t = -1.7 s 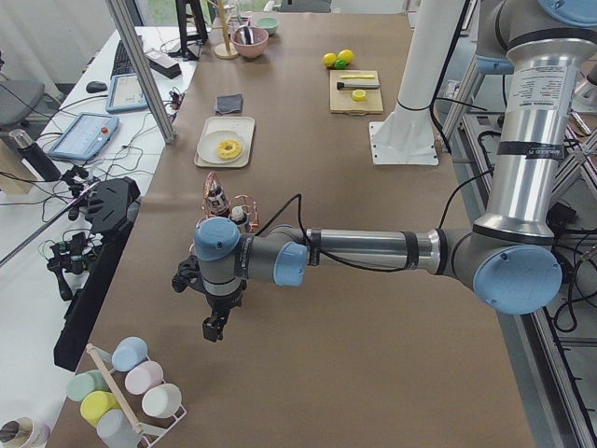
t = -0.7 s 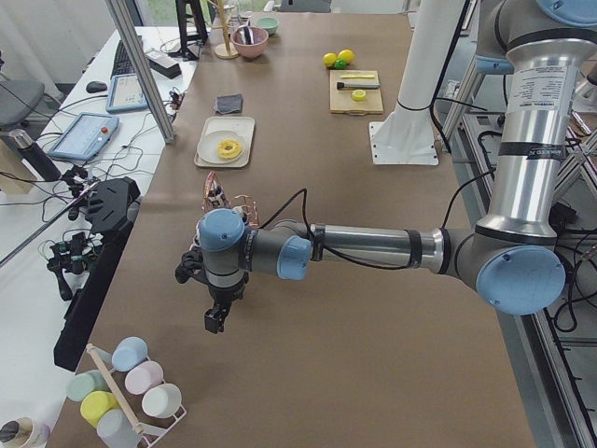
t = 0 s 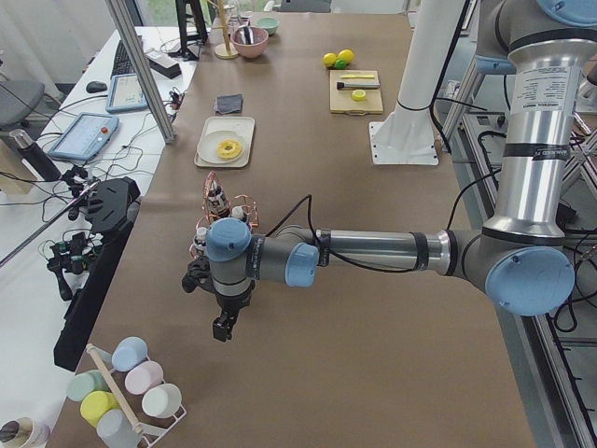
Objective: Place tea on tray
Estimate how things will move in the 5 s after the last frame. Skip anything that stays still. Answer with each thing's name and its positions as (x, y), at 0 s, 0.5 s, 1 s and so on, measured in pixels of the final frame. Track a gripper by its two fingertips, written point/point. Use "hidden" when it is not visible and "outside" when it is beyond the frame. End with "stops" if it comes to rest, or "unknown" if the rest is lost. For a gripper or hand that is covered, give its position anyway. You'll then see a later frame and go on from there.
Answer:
robot's left gripper: (228, 336)/(245, 306) (228, 336)/(245, 306) (227, 336)/(244, 306) (226, 334)/(243, 304) (224, 328)/(242, 298) (219, 284)/(241, 259) (230, 253)/(248, 228) (242, 232)/(257, 207) (250, 219)/(258, 195) (239, 218)/(246, 195) (233, 222)/(240, 200)

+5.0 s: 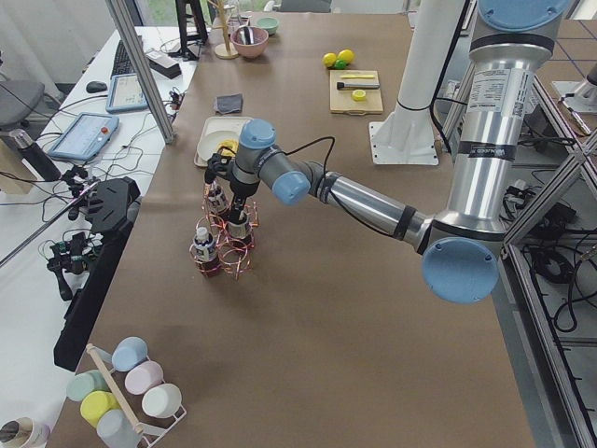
tea bottle with white cap: (240, 231) (240, 231) (240, 231) (240, 231) (239, 228) (234, 218) (235, 208) (245, 197) (264, 181) (286, 164) (295, 141)
robot's left gripper: (233, 222)/(240, 200) (236, 221)/(243, 201) (237, 221)/(244, 203) (239, 218)/(242, 210) (238, 215)/(241, 207) (229, 210)/(232, 202) (225, 193)/(229, 185) (237, 179)/(241, 171) (267, 168)/(270, 160) (291, 153)/(292, 145) (290, 122)/(291, 115)

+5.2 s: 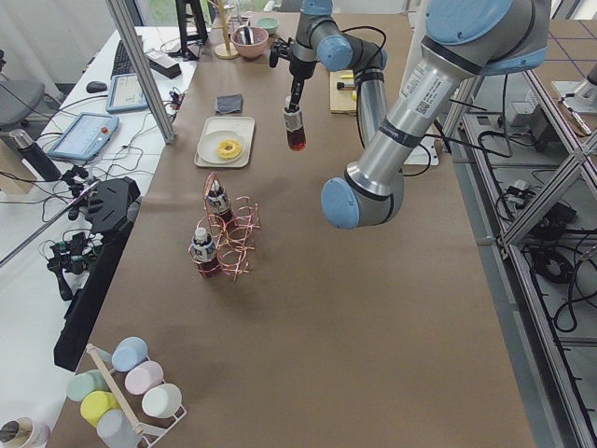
robot's left gripper: (292, 110)/(293, 104) (294, 103)/(294, 98) (292, 102)/(293, 97) (294, 105)/(294, 100) (297, 110)/(298, 105) (297, 110)/(298, 106) (299, 112)/(300, 107) (298, 116)/(300, 105) (296, 113)/(299, 98) (280, 109)/(285, 93) (263, 127)/(270, 111)

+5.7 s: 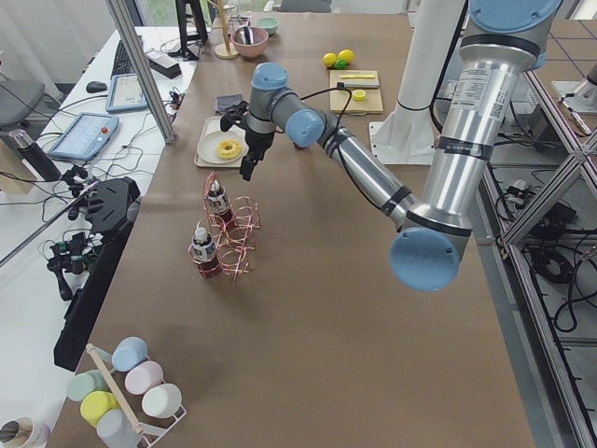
robot's left gripper: (246, 181)/(259, 162) (231, 235)/(249, 214) (224, 267)/(241, 242) (226, 286)/(240, 258) (225, 297)/(240, 268) (225, 303)/(241, 274) (225, 306)/(241, 277) (224, 314)/(239, 284) stops
robot's right gripper: outside (279, 5)/outside (278, 22)/(276, 16) (278, 53)/(278, 44) (286, 74)/(286, 64) (295, 93)/(295, 81) (298, 103)/(298, 90) (300, 107)/(300, 94) (298, 107)/(298, 98) stops

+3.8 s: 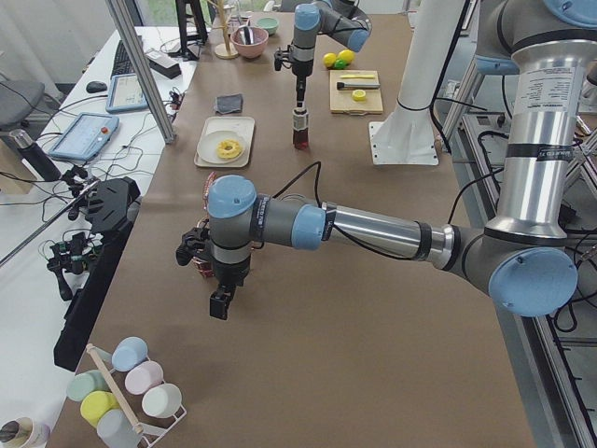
tea bottle with white cap: (300, 127) (300, 127) (300, 127) (300, 127) (295, 123) (274, 107) (256, 97) (244, 100) (232, 103) (225, 106) (226, 107)
robot's right gripper: (299, 107)/(299, 97) (298, 107)/(298, 99) (296, 109)/(296, 101) (297, 109)/(297, 102) (295, 106)/(295, 101) (275, 86)/(276, 81) (241, 71)/(242, 66) (219, 72)/(220, 68) (216, 79)/(217, 75) (218, 88)/(219, 83) (219, 90)/(220, 85)

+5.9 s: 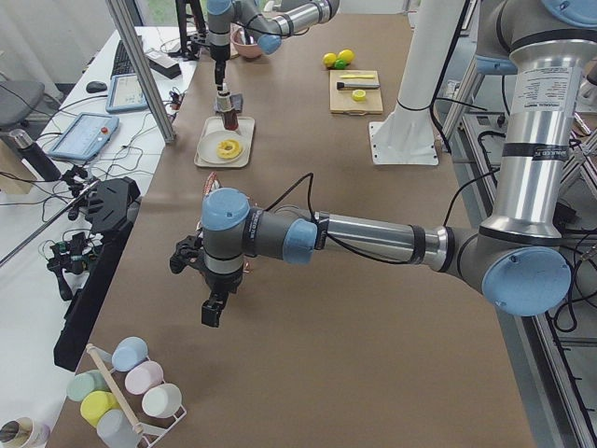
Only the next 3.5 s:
robot's left gripper: (215, 324)/(231, 294) (215, 324)/(232, 294) (218, 326)/(234, 295) (244, 327)/(256, 294) (256, 329)/(266, 296) stops
robot's right gripper: (219, 91)/(221, 80) (231, 66)/(234, 54) (261, 34)/(260, 21) (278, 7)/outside (287, 5)/outside (293, 1)/outside stops

